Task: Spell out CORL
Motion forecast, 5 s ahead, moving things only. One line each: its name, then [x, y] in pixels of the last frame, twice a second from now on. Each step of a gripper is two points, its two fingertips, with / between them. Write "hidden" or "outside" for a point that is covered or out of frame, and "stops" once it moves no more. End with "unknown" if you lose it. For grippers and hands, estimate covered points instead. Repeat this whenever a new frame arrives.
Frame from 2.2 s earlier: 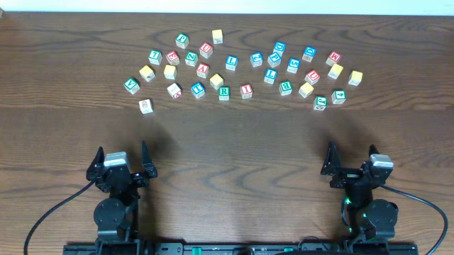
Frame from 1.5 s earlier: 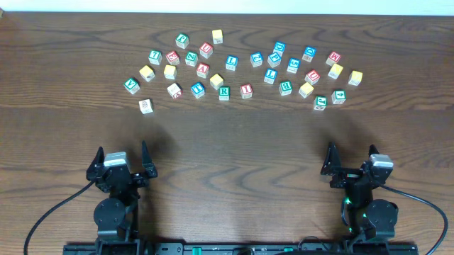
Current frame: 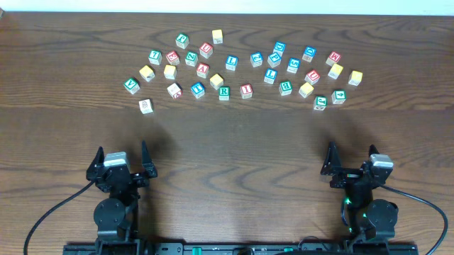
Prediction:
robot's left gripper: [102, 148]/[141, 142] [102, 148]/[141, 143] [93, 141]/[135, 135] [91, 110]/[136, 108] [90, 89]/[136, 88] [106, 87]/[148, 89] [108, 88]/[149, 89] stops
robot's right gripper: [332, 142]/[369, 145] [332, 142]/[369, 145] [332, 142]/[369, 145] [332, 142]/[369, 145] [332, 142]/[369, 145] [329, 143]/[364, 144] [321, 138]/[357, 135] [313, 89]/[347, 84] [304, 54]/[335, 53] [282, 61]/[312, 56] [273, 66]/[301, 60]

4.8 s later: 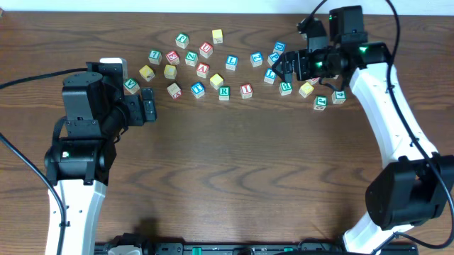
robot's left gripper: [109, 89]/[149, 90] [113, 87]/[152, 87] [116, 75]/[155, 73] [123, 77]/[159, 72] [130, 75]/[166, 70] [145, 74]/[181, 72] [145, 74]/[181, 72] [145, 74]/[181, 72] [145, 74]/[181, 72] [145, 74]/[181, 72] [157, 68]/[191, 66]
robot's right gripper: [273, 68]/[301, 63] [273, 66]/[301, 60] [273, 67]/[301, 61] [273, 69]/[301, 63] [273, 69]/[301, 63] [273, 70]/[301, 64] [276, 69]/[306, 66] [291, 69]/[322, 70] [297, 69]/[327, 71] [302, 67]/[330, 72] [303, 65]/[332, 72]

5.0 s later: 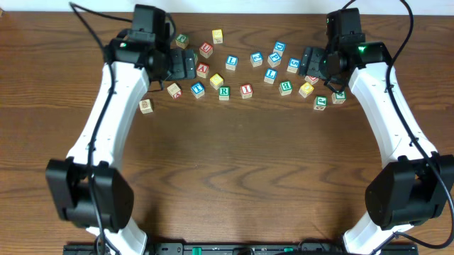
yellow letter block: hidden hidden [170, 72] [170, 72] hidden hidden hidden hidden hidden [174, 95] hidden
robot's left gripper: [157, 68]/[191, 66] [159, 60]/[190, 60] [155, 62]/[180, 66] [160, 63]/[183, 68] [164, 68]/[180, 71] [166, 68]/[178, 71] [168, 69]/[176, 71] [164, 56]/[172, 57] [154, 62]/[164, 62] [178, 110]/[187, 110] [193, 121]/[201, 121]

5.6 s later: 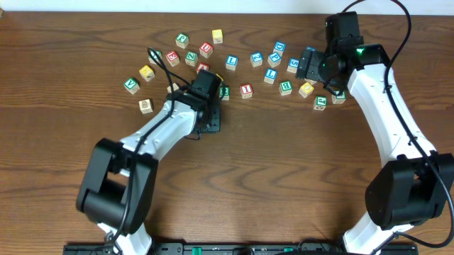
robot's left gripper: [202, 123]/[210, 123] [204, 121]/[212, 121] [203, 121]/[214, 122] [203, 121]/[215, 122] [205, 121]/[215, 123] [205, 121]/[216, 123] [207, 117]/[217, 119] [207, 118]/[217, 119] [207, 120]/[214, 121] [207, 114]/[214, 115] [206, 114]/[213, 115]

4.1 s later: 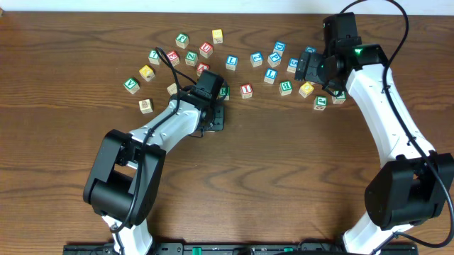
robot's left gripper: [207, 119]/[215, 120] [206, 114]/[214, 115] [206, 114]/[213, 115] [204, 115]/[215, 116] [201, 116]/[217, 118] [196, 108]/[215, 110] [166, 99]/[189, 99] [122, 77]/[146, 73] stops
robot's right gripper: [300, 71]/[333, 79] [300, 72]/[333, 80] [300, 72]/[333, 80] [300, 72]/[333, 80] [300, 72]/[333, 80] [300, 72]/[333, 80] [299, 72]/[333, 80] [291, 69]/[321, 76] [304, 46]/[334, 54] [303, 65]/[322, 76] [308, 69]/[323, 79]

